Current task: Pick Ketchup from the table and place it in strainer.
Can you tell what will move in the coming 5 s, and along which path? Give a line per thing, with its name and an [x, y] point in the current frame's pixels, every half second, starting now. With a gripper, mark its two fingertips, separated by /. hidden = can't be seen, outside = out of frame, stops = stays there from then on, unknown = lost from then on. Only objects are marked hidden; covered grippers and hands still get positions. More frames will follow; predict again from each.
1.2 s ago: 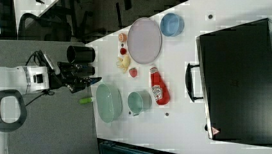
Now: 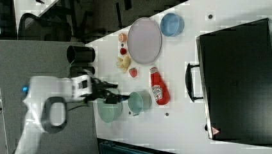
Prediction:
red ketchup bottle: [159, 86] [159, 86] [159, 86] [160, 86] [155, 84] [141, 81] [126, 79] [116, 84] [109, 92] [101, 101] [103, 102]
black robot gripper: [130, 97]/[118, 86] [142, 93]/[134, 87] [154, 90]/[149, 88] [162, 91]/[157, 89] [162, 92]/[157, 89] [147, 89]/[142, 87] [132, 87]/[127, 86] [122, 93]/[117, 91] [114, 101]/[109, 100] [105, 109]/[101, 108] [96, 109]/[90, 105]

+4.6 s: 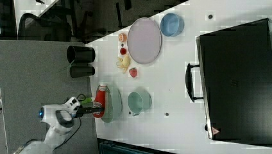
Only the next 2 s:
red ketchup bottle: [100, 102] [103, 102] [106, 101] [109, 101] [109, 101]
black robot gripper: [104, 110]/[100, 109] [95, 108]/[89, 104] [86, 107]/[78, 100] [81, 105]/[70, 94] [97, 99]/[86, 82]

